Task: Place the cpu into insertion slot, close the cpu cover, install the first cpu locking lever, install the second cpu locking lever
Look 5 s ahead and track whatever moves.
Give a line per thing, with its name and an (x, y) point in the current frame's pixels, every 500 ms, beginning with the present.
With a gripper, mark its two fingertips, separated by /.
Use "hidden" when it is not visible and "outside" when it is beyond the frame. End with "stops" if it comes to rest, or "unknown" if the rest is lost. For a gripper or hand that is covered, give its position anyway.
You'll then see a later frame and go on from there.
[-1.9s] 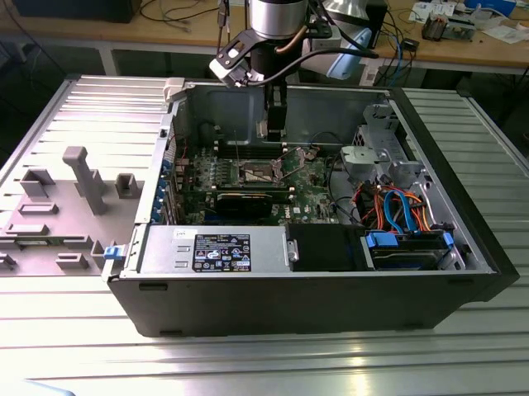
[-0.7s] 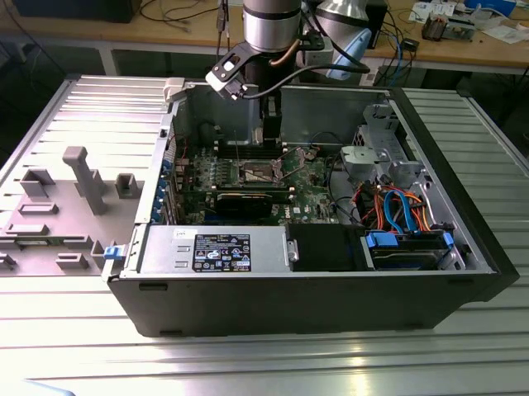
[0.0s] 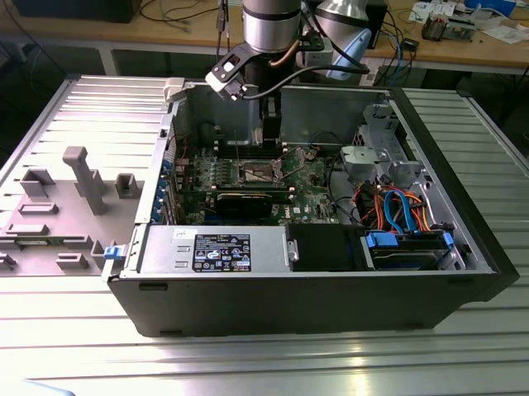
silver CPU chip: (265, 137) (265, 137) (265, 138) (264, 141) (264, 144) (264, 146) stops
gripper: (267, 151)/(266, 135) (267, 151)/(266, 135) (267, 152)/(266, 135) (267, 155)/(265, 138) (266, 157)/(265, 141) (266, 160)/(265, 143) stops

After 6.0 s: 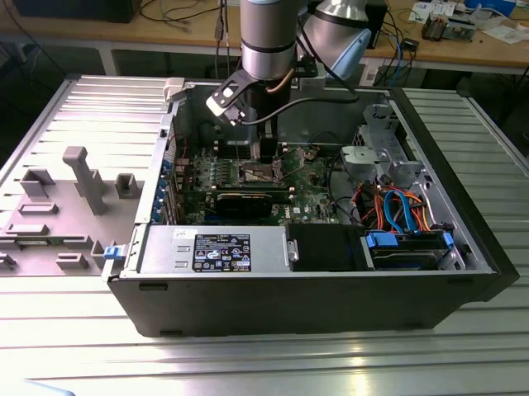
silver CPU chip: (262, 152) (261, 154) (261, 156) (261, 157) (261, 157) (261, 158) (261, 159) (260, 161) (259, 163) stops
gripper: (265, 165)/(263, 149) (264, 168)/(263, 151) (263, 171)/(262, 154) (263, 172)/(262, 155) (263, 172)/(262, 155) (263, 172)/(262, 156) (263, 173)/(262, 156) (261, 175)/(260, 158) (260, 178)/(259, 161) stops

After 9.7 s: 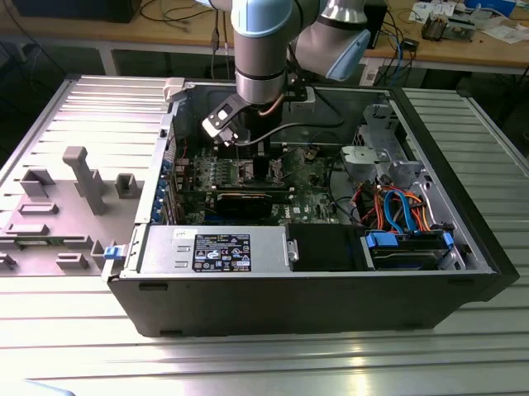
gripper: (259, 183)/(258, 162) (259, 180)/(258, 158) (259, 176)/(258, 162) (259, 169)/(259, 169) (259, 169)/(259, 169) (259, 169)/(259, 169) (259, 169)/(259, 168) (259, 166)/(259, 166) (259, 164)/(259, 164) (259, 160)/(259, 160) (260, 155)/(260, 154)

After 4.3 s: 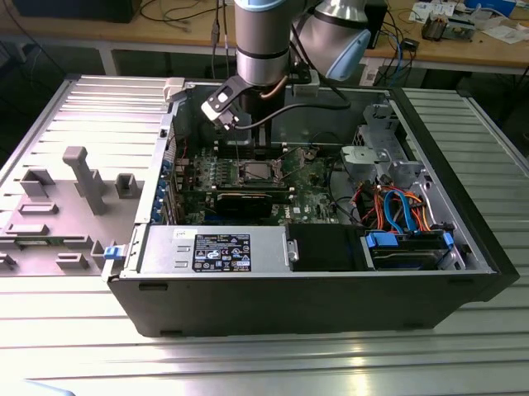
gripper: (259, 163)/(259, 162) (260, 157)/(260, 157) (260, 152)/(260, 152) (260, 151)/(260, 151) (260, 151)/(260, 151) (259, 154)/(259, 154) (259, 154)/(259, 154) (262, 154)/(262, 154) stops

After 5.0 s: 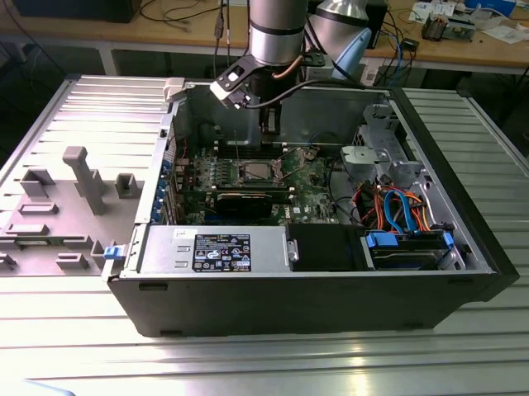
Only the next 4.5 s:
gripper: (265, 154)/(265, 154) (267, 154)/(267, 154) (270, 155)/(270, 154) (274, 155)/(274, 154) (277, 154)/(277, 154) (282, 155)/(282, 155) (288, 155)/(288, 155) (314, 157)/(314, 156) (313, 161)/(312, 161) (311, 161)/(311, 161)

